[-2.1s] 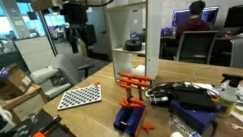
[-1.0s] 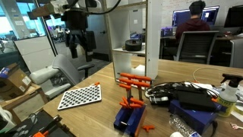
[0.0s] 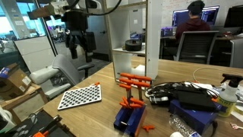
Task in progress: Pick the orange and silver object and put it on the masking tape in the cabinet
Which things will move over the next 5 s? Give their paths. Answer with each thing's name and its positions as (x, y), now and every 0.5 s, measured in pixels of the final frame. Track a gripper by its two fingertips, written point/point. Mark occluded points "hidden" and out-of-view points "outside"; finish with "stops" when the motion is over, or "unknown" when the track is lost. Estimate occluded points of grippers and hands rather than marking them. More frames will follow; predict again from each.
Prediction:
gripper: (88, 62)/(75, 59) (88, 61)/(75, 57) (84, 58)/(69, 56) (78, 49)/(62, 49) (79, 42)/(63, 44) (81, 68)/(64, 67) (82, 83)/(64, 83) (86, 84)/(70, 84) (93, 84)/(79, 85) (94, 89)/(81, 90) (94, 93)/(82, 94)

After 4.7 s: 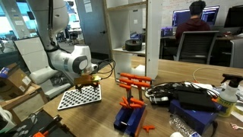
orange and silver hex key: (96, 84) hidden hidden hidden hidden hidden hidden (104, 55) (107, 39) (110, 32) (114, 26)
gripper: (94, 91)/(82, 93) (95, 92)/(83, 94) (98, 93)/(87, 95) (101, 94)/(92, 96) (101, 94)/(98, 95) (101, 93)/(100, 94) (102, 80)/(101, 80) (103, 64)/(102, 64) (104, 43)/(102, 44) (106, 30)/(104, 30) (112, 34)/(110, 34)

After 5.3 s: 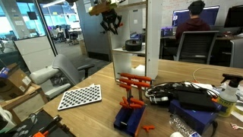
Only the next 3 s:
orange and silver hex key: (119, 26) (127, 30) (131, 34) (133, 37) stops
gripper: (117, 34)/(116, 35) (127, 38)/(125, 38) (132, 41)/(130, 41) (135, 39)/(127, 41) (139, 39)/(126, 42) (133, 35)/(118, 38) (106, 18)/(90, 21)

